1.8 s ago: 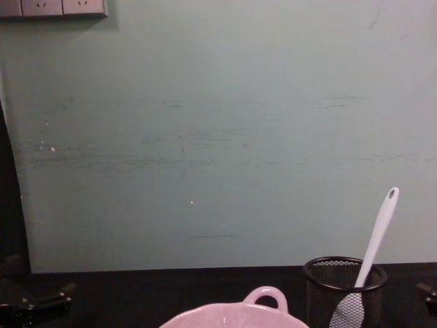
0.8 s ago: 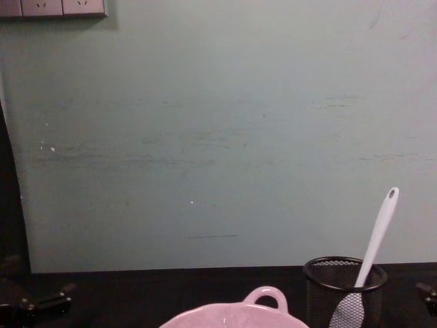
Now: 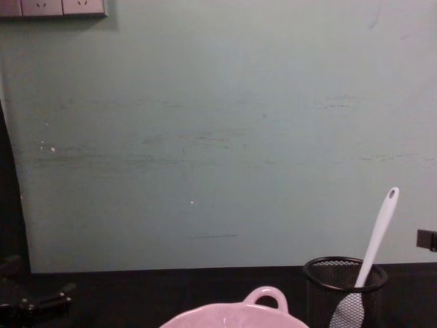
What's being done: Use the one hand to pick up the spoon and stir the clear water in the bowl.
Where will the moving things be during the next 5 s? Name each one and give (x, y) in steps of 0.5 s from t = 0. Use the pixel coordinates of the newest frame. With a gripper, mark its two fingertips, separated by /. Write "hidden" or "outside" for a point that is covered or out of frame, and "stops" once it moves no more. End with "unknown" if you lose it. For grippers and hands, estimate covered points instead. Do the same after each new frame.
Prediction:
white silicone spatula: (365, 269) (365, 269) (365, 269) (365, 269) (365, 269) (365, 269) (365, 269) (363, 267) (362, 265) (369, 227) (338, 172)
robot's right gripper: (424, 242)/outside (390, 227)/(431, 243) (365, 214)/(406, 232) (354, 210)/(394, 228) (348, 209)/(387, 227) (348, 207)/(387, 225) (352, 210)/(381, 223) (363, 214)/(373, 219) (367, 214)/(373, 216) (372, 176)/(377, 177) (354, 105)/(359, 106)

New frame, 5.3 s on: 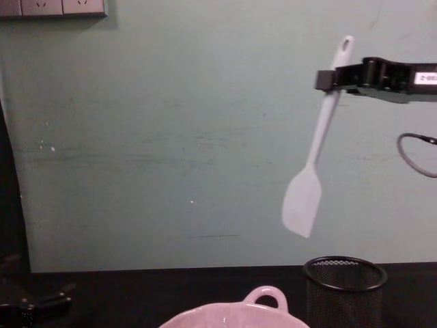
white silicone spatula: (319, 139) (257, 185) (236, 249) (227, 281) (210, 299) (197, 281) (224, 268) (222, 288) (221, 307) (224, 283) (227, 259)
robot's right gripper: (321, 81)/(326, 82) (250, 124)/(255, 124) (224, 191)/(229, 189) (216, 224)/(221, 221) (195, 246)/(200, 242) (181, 226)/(186, 223) (212, 209)/(218, 206) (238, 224)/(243, 220) (199, 247)/(204, 243) (170, 220)/(176, 218) (194, 198)/(200, 196)

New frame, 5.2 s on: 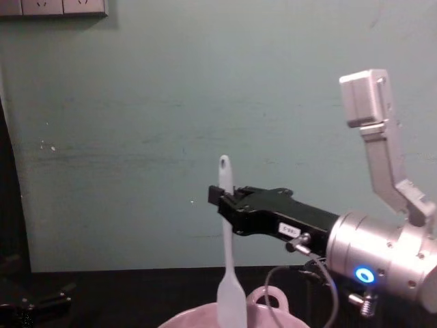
white silicone spatula: (229, 249) (236, 278) (231, 301) (193, 290) (211, 269) (228, 279) (225, 292) (199, 288) (211, 273) (245, 277) (238, 295)
robot's right gripper: (213, 193)/(219, 190) (236, 215)/(242, 212) (211, 236)/(216, 233) (174, 229)/(180, 226) (196, 214)/(202, 212) (226, 213)/(232, 210) (208, 234)/(214, 231) (176, 230)/(183, 227) (187, 214)/(193, 212) (222, 220)/(228, 217) (215, 236)/(220, 233)

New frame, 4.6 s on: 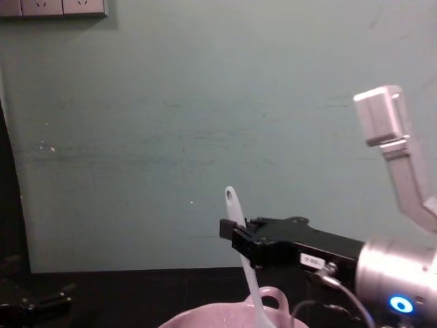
white silicone spatula: (251, 280) (230, 296) (199, 294) (203, 274) (216, 262) (241, 252) (267, 219) (291, 187) (324, 162) (359, 167) (353, 193)
robot's right gripper: (225, 226)/(230, 223) (208, 240)/(213, 236) (169, 236)/(175, 234) (171, 214)/(177, 212) (201, 203)/(208, 201) (216, 206)/(222, 204) (253, 158)/(259, 158) (288, 120)/(293, 122) (327, 99)/(332, 102) (364, 110)/(369, 113) (357, 138)/(362, 140)

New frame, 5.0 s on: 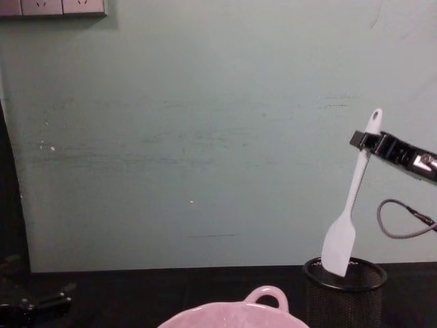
white silicone spatula: (353, 193) (350, 220) (352, 239) (357, 251) (359, 262) (358, 267) (359, 270) stops
robot's right gripper: (357, 138)/(362, 140) (352, 168)/(357, 171) (352, 182)/(357, 185) (363, 192)/(368, 195) (362, 205)/(367, 208) (360, 210)/(365, 213) (358, 208)/(365, 212) (348, 202)/(372, 216) (347, 198)/(383, 217) (374, 196)/(408, 215) (422, 199)/outside

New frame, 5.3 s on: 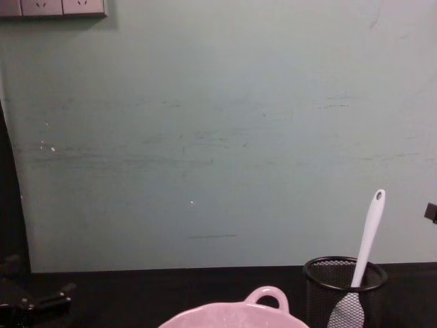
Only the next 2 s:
robot's right gripper: (431, 210)/outside (424, 223)/outside stops

